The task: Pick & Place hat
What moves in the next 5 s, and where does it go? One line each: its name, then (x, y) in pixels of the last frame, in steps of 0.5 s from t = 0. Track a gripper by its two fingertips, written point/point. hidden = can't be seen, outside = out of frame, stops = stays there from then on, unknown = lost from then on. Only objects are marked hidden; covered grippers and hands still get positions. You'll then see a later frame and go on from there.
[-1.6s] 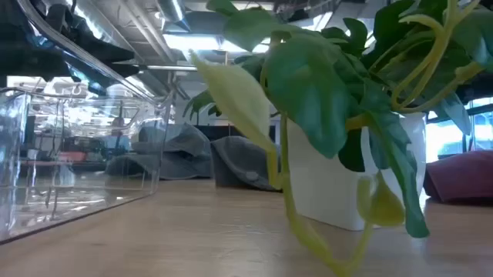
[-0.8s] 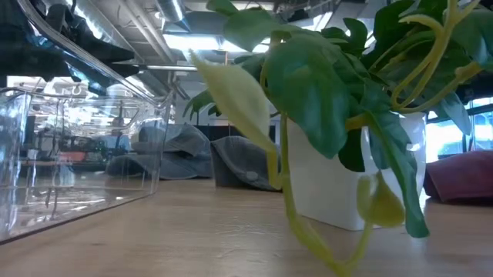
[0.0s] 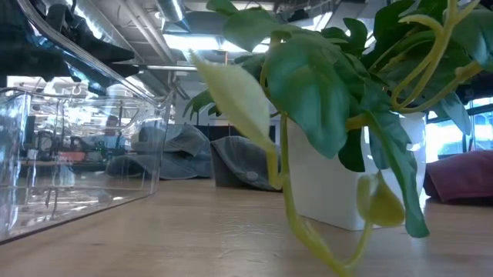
left gripper: (135, 55)/(139, 70) (135, 55)/(139, 70) (135, 55)/(139, 70) (135, 54)/(139, 69) (136, 52)/(139, 68) (136, 42)/(139, 57) (136, 41)/(140, 56) (150, 44)/(153, 60) (176, 55)/(177, 70) (191, 53)/(192, 69) (193, 57)/(195, 73)
right gripper: outside outside outside outside outside outside outside outside outside (367, 79)/(351, 79) (396, 93)/(376, 93)

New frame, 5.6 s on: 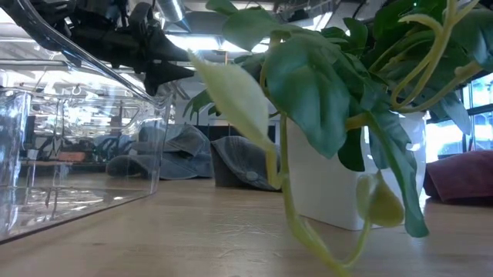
maroon cap: (467, 178) (467, 178) (468, 178) (468, 179) (470, 180) (463, 176) (397, 147) (290, 101) (263, 89) (258, 87) (256, 86)
left gripper: (193, 57)/(195, 73) (193, 58)/(195, 73) (193, 60)/(194, 75) (193, 62)/(194, 77) (194, 64)/(194, 78) (195, 57)/(194, 72) (205, 29)/(202, 44) (238, 24)/(234, 37) (251, 43)/(245, 55) (251, 46)/(247, 55) (247, 46)/(245, 51)
right gripper: (435, 122)/(412, 119) (457, 152)/(435, 146) (464, 161)/(445, 156) (469, 165)/(453, 163) (473, 168)/(461, 168) (460, 162)/(454, 163) (386, 119)/(381, 121) (292, 71)/(287, 72) (272, 61)/(268, 62) (270, 58)/(265, 60) (274, 58)/(265, 58)

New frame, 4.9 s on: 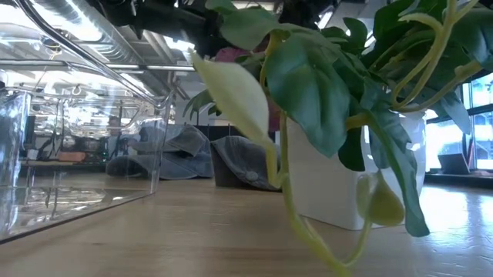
maroon cap: (258, 88) (235, 74) (172, 40) (104, 17) (54, 18) (38, 37) (26, 49) (18, 61) (15, 66) stops
left gripper: (250, 49)/(247, 55) (231, 28)/(228, 34) (193, 0)/(190, 5) outside outside outside outside outside outside (193, 32)/(166, 28) (191, 47)/(173, 44)
right gripper: (271, 58)/(265, 60) (282, 54)/(264, 52) (290, 48)/(271, 44) (302, 42)/(282, 37) (302, 42)/(282, 37) (302, 42)/(282, 37) (302, 42)/(282, 37) (302, 42)/(282, 37) (301, 45)/(281, 40) (298, 51)/(277, 47) (290, 62)/(268, 58)

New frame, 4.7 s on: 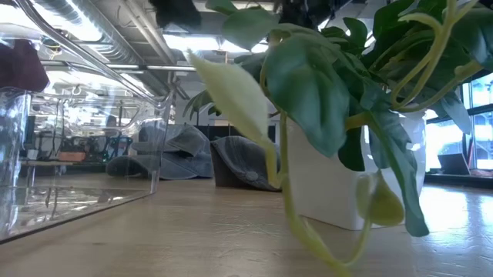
gray denim cap: (258, 164) (258, 164) (258, 164) (258, 165) (261, 142) (266, 103) (271, 63) (264, 42) (255, 37) (252, 37) (251, 37)
left gripper: (193, 32)/(166, 28) (189, 57)/(177, 54) (187, 66)/(181, 64) (185, 64)/(179, 63) (194, 55)/(188, 56) (211, 40)/(204, 46) (228, 25)/(221, 36) (240, 17)/(232, 31) (244, 16)/(238, 28) (243, 19)/(239, 25) (241, 19)/(238, 24)
right gripper: (297, 54)/(275, 50) (286, 68)/(263, 64) (275, 96)/(251, 91) (270, 136)/(246, 133) (271, 129)/(251, 128) (275, 90)/(260, 89) (278, 50)/(270, 50) (274, 30)/(269, 30) (269, 25)/(264, 25) (268, 25)/(263, 25) (272, 25)/(260, 23)

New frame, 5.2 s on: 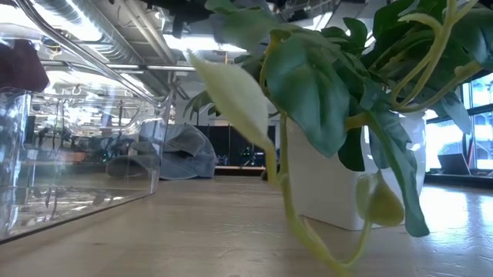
gray denim cap: (250, 37) (211, 27) hidden hidden hidden (82, 69) (89, 69) (96, 69) (85, 98) (81, 109) (81, 109)
left gripper: (240, 18)/(237, 24) outside outside outside outside outside outside (158, 27)/(150, 29) (167, 27)/(146, 28) (181, 22)/(161, 26) (198, 15)/(188, 23)
right gripper: (274, 25)/(259, 22) (283, 25)/(269, 19) (293, 31)/(275, 25) (295, 33)/(275, 25) (293, 29)/(272, 19) (291, 27)/(270, 14) (291, 27)/(270, 14) (291, 27)/(270, 14) (291, 27)/(270, 14) (288, 32)/(266, 20) (282, 40)/(259, 30)

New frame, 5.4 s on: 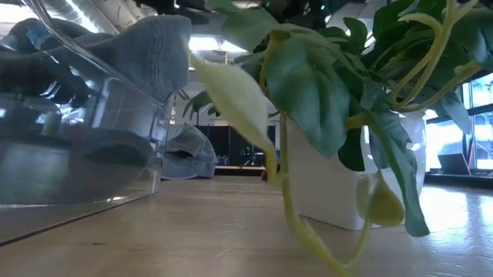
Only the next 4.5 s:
dark gray cap: (300, 165) (300, 165) (300, 165) (300, 165) (300, 165) (300, 165) (300, 165) (297, 165) (298, 163) (297, 125)
left gripper: (212, 9)/(210, 22) (203, 2)/(158, 12) (202, 0)/(158, 12) (201, 6)/(155, 14) (200, 9)/(153, 15) (200, 9)/(153, 15) (200, 9)/(153, 15) (200, 9)/(153, 15) (200, 9)/(153, 15) (204, 8)/(157, 14)
right gripper: (277, 46)/(254, 38) (258, 123)/(220, 125) (308, 138)/(276, 143) (323, 146)/(291, 147) (331, 152)/(302, 152) (330, 155)/(306, 155) (325, 157)/(309, 157) (317, 158)/(310, 158) (317, 152)/(312, 152) (311, 101)/(306, 101)

